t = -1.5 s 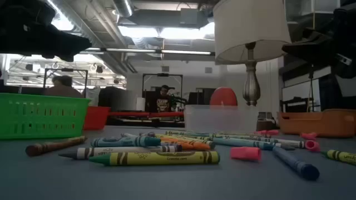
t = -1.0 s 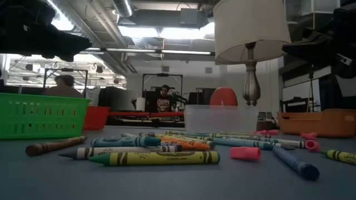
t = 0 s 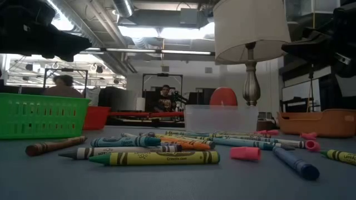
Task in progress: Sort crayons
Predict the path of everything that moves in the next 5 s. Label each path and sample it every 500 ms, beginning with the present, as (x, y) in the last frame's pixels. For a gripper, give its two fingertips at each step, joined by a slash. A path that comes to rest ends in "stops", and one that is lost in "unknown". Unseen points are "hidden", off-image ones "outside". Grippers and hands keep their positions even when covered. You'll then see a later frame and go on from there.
robot's right gripper: (283, 49)/(283, 49) (284, 50)/(284, 50) (285, 47)/(285, 47) (282, 49)/(282, 49) (288, 15)/(284, 22) outside/(267, 13) outside/(241, 17) (235, 39)/(233, 49) (245, 100)/(245, 101) (264, 129)/(263, 126) (268, 140)/(268, 137)

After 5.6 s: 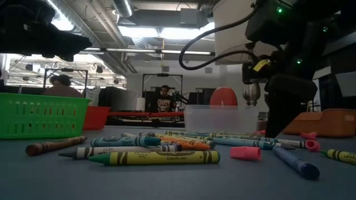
brown crayon: (245, 136) (245, 136) (245, 136) (245, 136) (245, 136) (245, 136) (245, 136) (245, 136) (245, 135) (244, 135) (244, 121)
robot's right gripper: (269, 141)/(269, 140) (254, 134)/(255, 135) (254, 134)/(254, 134) (255, 135)/(256, 135) (246, 128)/(248, 128) (251, 143)/(253, 142) (251, 142)/(253, 141) (258, 143)/(260, 141) (263, 144)/(264, 143) (265, 144)/(265, 144) (265, 121)/(265, 121)

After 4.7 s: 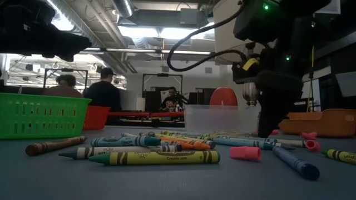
brown crayon: (244, 135) (245, 111) (280, 84) (301, 97) (319, 108) (322, 112) hidden hidden hidden hidden hidden
robot's left gripper: (92, 43)/(88, 40) (92, 43)/(88, 40) (92, 43)/(88, 40) (92, 29)/(89, 26) (106, 31)/(103, 28) (136, 30)/(132, 25) (142, 76)/(137, 72) (134, 116)/(128, 114) (134, 118)/(126, 116) (137, 109)/(128, 108) (130, 144)/(121, 145)
robot's right gripper: (265, 139)/(265, 139) (266, 109)/(266, 109) (300, 84)/(300, 84) (335, 103)/(335, 102) (339, 107)/(339, 106) (336, 109)/(338, 105) (336, 109)/(338, 105) (336, 109)/(338, 105) (335, 109)/(337, 105) (323, 110)/(326, 108) (319, 110)/(322, 108)

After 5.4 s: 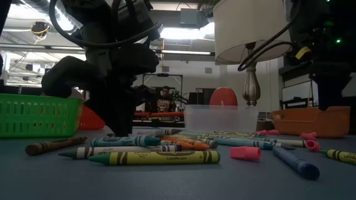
gray crayon: (145, 134) (159, 129) (187, 95) (205, 73) (213, 83) (219, 102) hidden hidden hidden hidden hidden
brown crayon: (56, 146) (56, 146) (56, 146) (56, 146) (58, 146) (62, 146) stops
robot's left gripper: (127, 145)/(124, 146) (138, 127)/(138, 127) (182, 89)/(182, 89) (203, 76)/(203, 76) (214, 79)/(214, 79) (215, 111)/(215, 111) (217, 106)/(219, 106) (214, 81)/(215, 79) (191, 71)/(190, 67) (181, 60)/(176, 53) (168, 61)/(163, 54)
robot's right gripper: (324, 111)/(326, 109) (328, 109)/(329, 107) (306, 84)/(308, 84) (271, 59)/(272, 65) (260, 49)/(260, 56) (257, 55)/(257, 60) (259, 52)/(258, 59) (264, 61)/(260, 70) (278, 94)/(273, 98) (284, 132)/(278, 131) (289, 150)/(283, 147)

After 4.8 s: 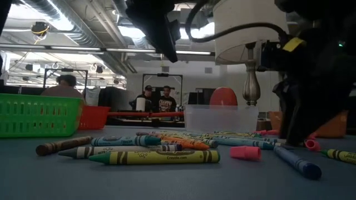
gray crayon: (281, 143) (281, 143) (280, 142) (275, 134) (250, 98) (216, 93) (214, 93) (214, 93) (214, 93) hidden hidden
robot's left gripper: (174, 61)/(170, 54) (140, 65)/(134, 57) (107, 63)/(101, 54) (68, 73)/(66, 66) (60, 99)/(64, 95) (67, 108)/(72, 105) (70, 108)/(77, 105) (74, 107)/(82, 104) (71, 112)/(81, 109) (72, 135)/(85, 133) (60, 151)/(74, 151)
robot's right gripper: (288, 145)/(282, 142) (288, 151)/(284, 149) (288, 151)/(287, 151) (289, 139)/(289, 139) (253, 101)/(253, 101) (220, 95)/(220, 95) (217, 97)/(217, 97) stops

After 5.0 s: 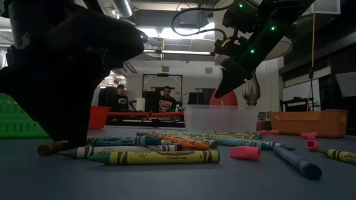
brown crayon: (65, 146) (61, 145) (60, 145) (103, 92) (161, 79) (180, 67) (189, 62) (189, 62) (189, 64) (190, 66) (204, 69)
robot's left gripper: (60, 151)/(74, 151) (65, 152)/(67, 152) (64, 150)/(64, 150) (112, 95)/(113, 95) (162, 80)/(163, 80) (185, 66)/(185, 66) (192, 60)/(193, 60) (192, 60)/(193, 60) (192, 61)/(193, 61) (192, 65)/(193, 64) (190, 72)/(199, 68)
robot's right gripper: (216, 97)/(218, 97) (216, 97)/(218, 97) (215, 98)/(216, 99) (215, 88)/(214, 93) (202, 66)/(200, 73) (199, 61)/(197, 68) (196, 55)/(193, 62) (193, 50)/(191, 57) (192, 53)/(191, 55) (192, 54)/(191, 55) (215, 62)/(215, 63)

